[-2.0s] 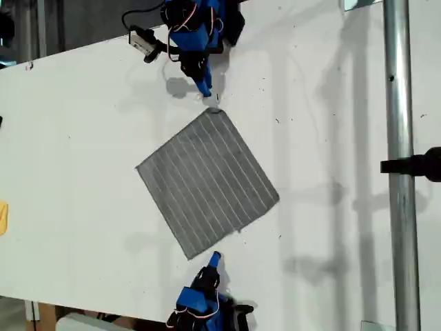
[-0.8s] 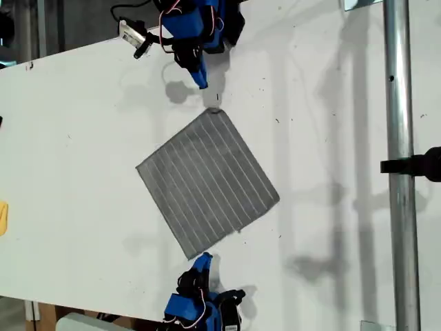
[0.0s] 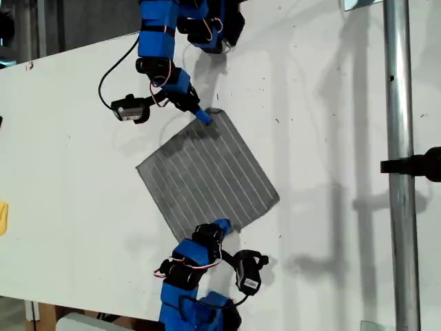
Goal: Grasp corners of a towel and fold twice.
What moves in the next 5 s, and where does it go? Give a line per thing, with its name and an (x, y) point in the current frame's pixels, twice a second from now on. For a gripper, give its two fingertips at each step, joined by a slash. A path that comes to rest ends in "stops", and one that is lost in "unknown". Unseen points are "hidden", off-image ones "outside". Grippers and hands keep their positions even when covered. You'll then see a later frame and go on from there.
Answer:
gray striped towel: (207, 182) (207, 182) (205, 180) (205, 180) (205, 180) (204, 180) (210, 179) (202, 189) (194, 199) (195, 202) (198, 207)
robot's left gripper: (227, 216)/(227, 216) (228, 215)/(228, 215) (231, 208)/(229, 215) (248, 188)/(242, 199) (258, 195)/(254, 205) (259, 202)/(259, 202) (253, 210)/(252, 210) (221, 229)/(221, 229) (199, 243)/(199, 243) (208, 235)/(208, 236) (211, 238)/(211, 239)
robot's right gripper: (196, 101)/(203, 117) (208, 105)/(215, 116) (208, 113)/(208, 114) (208, 114)/(208, 114) (209, 114)/(209, 114) (209, 115)/(210, 116) (211, 119)/(212, 119) (176, 149)/(176, 149) (150, 162)/(150, 162) (169, 150)/(169, 151) (173, 146)/(178, 154)

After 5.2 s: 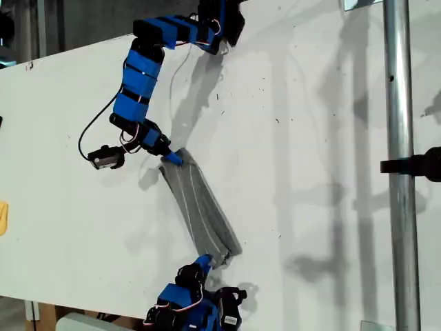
gray striped towel: (200, 210) (205, 215) (205, 216) (205, 217) (205, 217) (205, 217) (205, 217) (205, 217) (206, 217) (206, 194) (208, 160)
robot's left gripper: (208, 253)/(208, 255) (210, 256)/(210, 256) (210, 241)/(206, 258) (207, 263)/(205, 280) (227, 268)/(227, 274) (240, 262)/(240, 262) (245, 265)/(245, 265) (255, 273)/(255, 273) (255, 273)/(255, 273) (254, 273)/(254, 274) (250, 269)/(250, 269)
robot's right gripper: (166, 141)/(175, 157) (166, 131)/(174, 149) (168, 133)/(176, 151) (169, 134)/(178, 152) (176, 120)/(185, 140) (193, 88)/(194, 112) (178, 99)/(181, 124) (166, 143)/(176, 164) (171, 165)/(179, 183) (186, 159)/(186, 160) (193, 88)/(193, 88)

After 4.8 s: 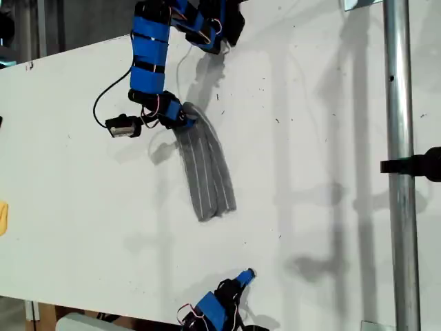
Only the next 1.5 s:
gray striped towel: (205, 163) (212, 154) (218, 146) (218, 146)
robot's left gripper: (252, 271)/(252, 271) (250, 269)/(250, 269) (249, 268)/(249, 269) (246, 266)/(245, 266)
robot's right gripper: (188, 116)/(188, 116) (196, 93)/(196, 94) (201, 154)/(203, 172) (202, 89)/(202, 89)

